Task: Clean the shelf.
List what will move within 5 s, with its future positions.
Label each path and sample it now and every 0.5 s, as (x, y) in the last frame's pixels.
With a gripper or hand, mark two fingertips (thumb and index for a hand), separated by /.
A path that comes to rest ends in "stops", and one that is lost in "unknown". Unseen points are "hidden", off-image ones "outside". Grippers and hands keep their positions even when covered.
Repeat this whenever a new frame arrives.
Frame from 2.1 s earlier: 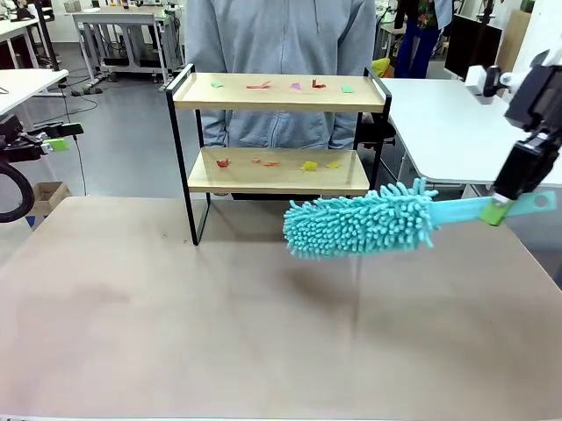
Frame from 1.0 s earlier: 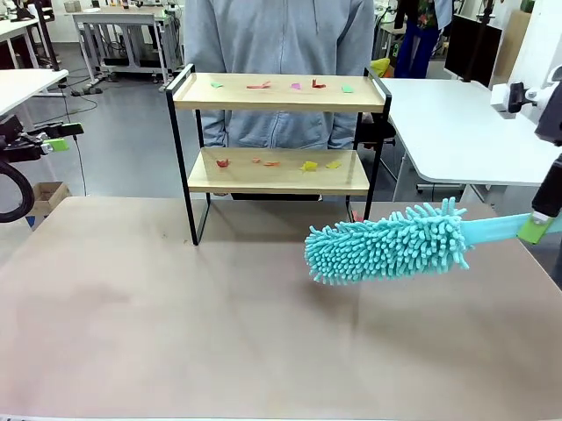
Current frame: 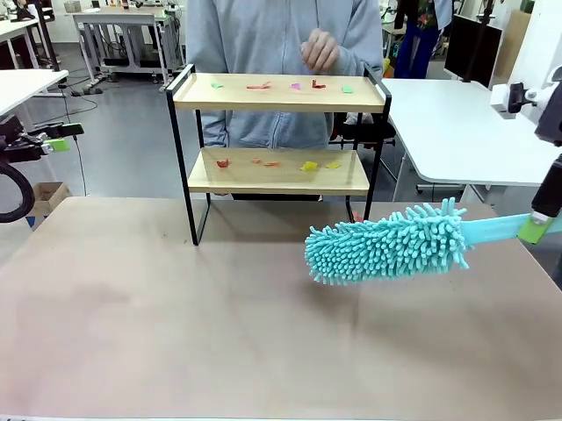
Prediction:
turquoise microfiber duster: (439, 239) (439, 239) (439, 239) (413, 194) (370, 117) (298, 48) (239, 18) (234, 18) (208, 18) (198, 32) (196, 51)
hand on the right: (303, 50)/(305, 61) (293, 64)/(294, 76) (292, 66)/(293, 77) (298, 58)/(300, 68) (307, 45)/(311, 54) outside outside outside outside outside outside
robot's right gripper: (527, 241)/(525, 241) (527, 241)/(525, 241) (527, 241)/(525, 241) (525, 239)/(523, 239) (505, 155)/(505, 153) (345, 31)/(338, 26) (278, 35)/(271, 31) (279, 26)/(271, 22) (223, 30)/(215, 28) (203, 50)/(194, 48) (199, 67)/(190, 66)

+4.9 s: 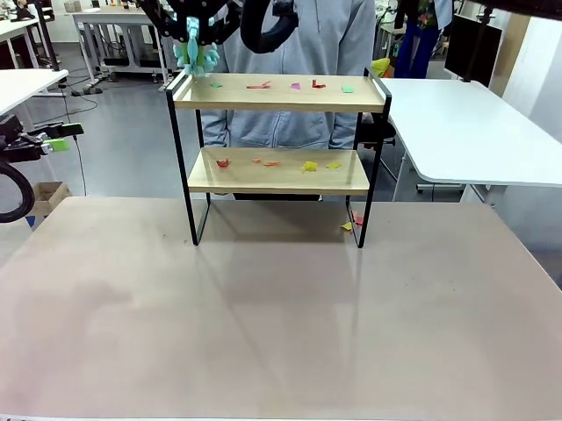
turquoise microfiber duster: (196, 46) (196, 69) (217, 69) (266, 74) (337, 78) (377, 71) (389, 39) (348, 1) (283, 9) (279, 60) (314, 138)
coral paper strip: (259, 85) (259, 85) (259, 85) (296, 85) hidden (354, 153) (347, 156) stops
pink paper scrap: (296, 86) (296, 86) (296, 86) (310, 86) hidden (361, 185) stops
folded red paper scrap: (318, 84) (318, 84) (318, 84) (323, 84) hidden (342, 168) (341, 174) stops
green paper scrap: (347, 89) (347, 89) (347, 89) (347, 89) hidden hidden (381, 97) stops
robot's right gripper: (198, 62)/(189, 61) (196, 87)/(188, 85) (208, 82)/(200, 81) (266, 96)/(258, 94) (340, 110)/(332, 109) (394, 97)/(385, 95) (395, 69)/(386, 67) outside (310, 7)/outside (368, 95)/(364, 88) (419, 187)/(416, 184)

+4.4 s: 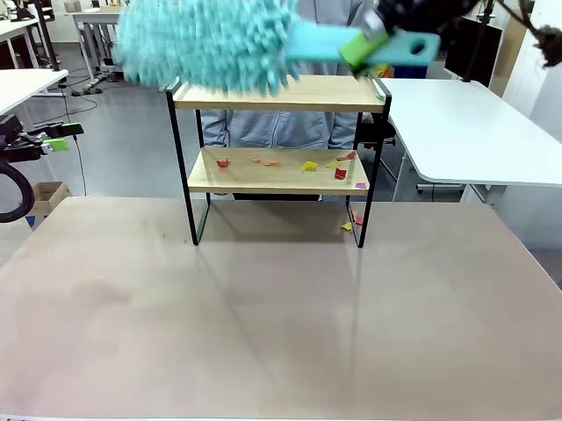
turquoise microfiber duster: (272, 45) (307, 122) (342, 199) (370, 262) (369, 262) (369, 262) (369, 262) (369, 262) (369, 262) (356, 257) (340, 249)
hand on the left: outside outside outside outside outside outside (275, 136)/(271, 144) (290, 144)/(289, 153) stops
robot's right gripper: (350, 74)/(346, 66) (414, 173)/(411, 170) (442, 248)/(439, 247) (456, 280)/(454, 280) (455, 279)/(453, 280) (455, 280)/(453, 280) (455, 280)/(453, 280) (455, 280)/(453, 280) (455, 280)/(453, 280) (455, 280)/(453, 280) (415, 270)/(412, 270)

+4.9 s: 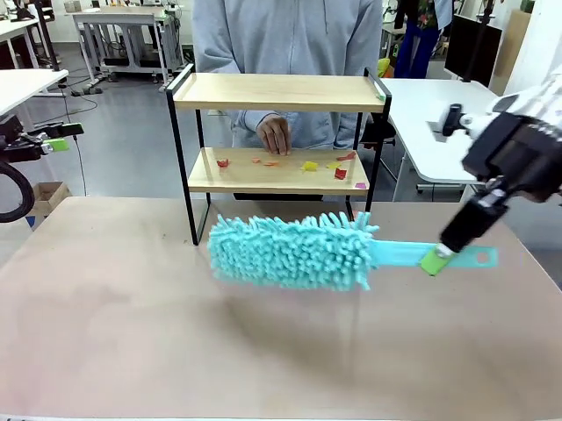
turquoise microfiber duster: (346, 253) (317, 233) (287, 214) (263, 195) (252, 176) (238, 160) (235, 153) (232, 153) (228, 152) (227, 153) (229, 157)
robot's right gripper: (434, 274)/(432, 274) (343, 257)/(338, 257) (317, 246)/(312, 247) (311, 239)/(306, 240) (293, 219)/(286, 219) (262, 204)/(255, 203) (243, 189)/(235, 188) (225, 184)/(218, 183) (228, 190)/(221, 189) (229, 199)/(223, 198) (233, 203)/(226, 202)

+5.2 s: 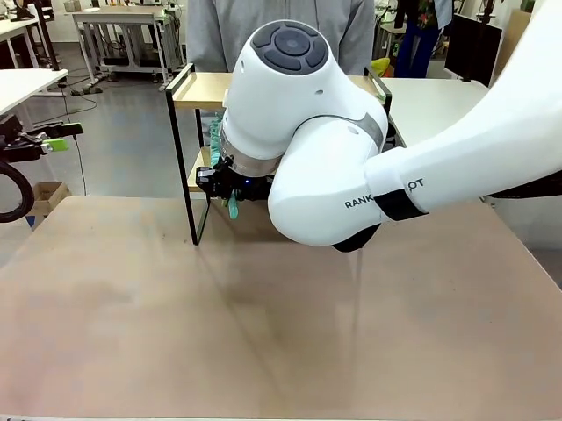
turquoise microfiber duster: (230, 159) (252, 155) (275, 152) (311, 152) (353, 158) (364, 157) (364, 156) (350, 156) (345, 184) (382, 243) (432, 272)
robot's right gripper: (232, 203)/(225, 202) (238, 200)/(231, 199) (261, 196)/(255, 195) (310, 191)/(304, 190) (366, 201)/(359, 200) (377, 196)/(370, 195) (375, 198)/(368, 197) (365, 184)/(357, 184) (377, 205)/(370, 205) (438, 260)/(434, 262) (538, 285)/(537, 288)

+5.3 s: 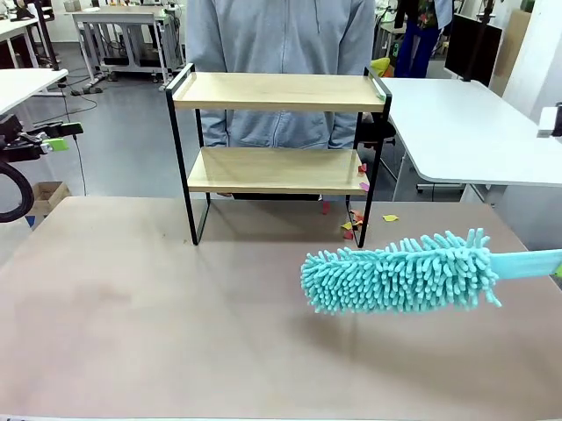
turquoise microfiber duster: (453, 271) (449, 276) (449, 276) (429, 246) (408, 218) (389, 201) (379, 198) stops
robot's left gripper: (68, 145)/(82, 129) (68, 145)/(82, 129) (68, 145)/(82, 129) (71, 145)/(85, 129) (91, 144)/(101, 129) (113, 165)/(117, 148) (132, 174)/(136, 160) (132, 175)/(136, 161) (169, 194)/(177, 177) (203, 217)/(219, 196) (243, 213)/(254, 196)
robot's right gripper: outside (559, 281)/(560, 283) (559, 280)/(560, 283) (547, 266)/(548, 269) (495, 218)/(498, 220) (481, 201)/(485, 203) (466, 195)/(470, 198) stops

